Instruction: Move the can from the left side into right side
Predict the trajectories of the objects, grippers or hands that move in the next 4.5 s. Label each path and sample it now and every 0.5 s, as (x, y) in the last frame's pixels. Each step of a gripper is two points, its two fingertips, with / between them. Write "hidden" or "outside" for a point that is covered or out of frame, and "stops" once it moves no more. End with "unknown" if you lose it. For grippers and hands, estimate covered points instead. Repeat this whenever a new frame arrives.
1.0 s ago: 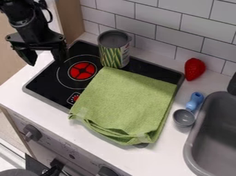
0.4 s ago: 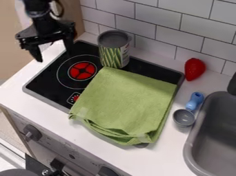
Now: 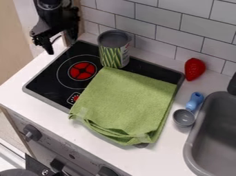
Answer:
green bean can: (114, 50) (114, 50) (115, 50) (119, 52) (133, 56) (151, 58) (160, 59) stops
black robot gripper: (51, 54)/(73, 40) (65, 50)/(83, 35) (78, 49)/(95, 35) (92, 53)/(108, 38) (113, 58)/(126, 43) (131, 61)/(142, 45) (140, 65)/(149, 48) (115, 55)/(127, 42) (85, 60)/(101, 43) (47, 63)/(75, 56)

